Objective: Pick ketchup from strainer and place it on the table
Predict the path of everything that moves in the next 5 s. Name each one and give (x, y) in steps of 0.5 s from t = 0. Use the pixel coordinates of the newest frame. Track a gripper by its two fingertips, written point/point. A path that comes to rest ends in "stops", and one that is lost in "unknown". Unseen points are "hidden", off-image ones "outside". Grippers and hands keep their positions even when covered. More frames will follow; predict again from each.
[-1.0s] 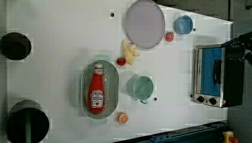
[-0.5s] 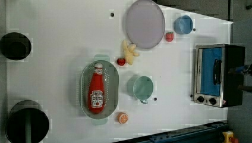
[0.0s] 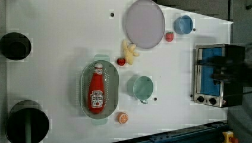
red ketchup bottle: (96, 90) (96, 90) (96, 90) (96, 90) (96, 90) (97, 89) (102, 86) (114, 74) (144, 55) (178, 45) (196, 48)
black robot gripper: (196, 62)/(211, 76) (135, 81)/(149, 86) (103, 98)/(116, 103) (94, 96)/(107, 98) (89, 98)/(104, 99) (90, 98)/(103, 98) (94, 96)/(108, 97) (104, 82)/(118, 86) (133, 61)/(148, 69) (167, 49)/(182, 58) (188, 50)/(201, 58)

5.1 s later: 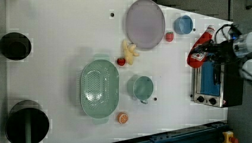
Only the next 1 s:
red ketchup bottle: (200, 48) (183, 59) (166, 70)
black robot gripper: (193, 50)/(206, 58) (180, 59)/(193, 66) (166, 67)/(179, 74)

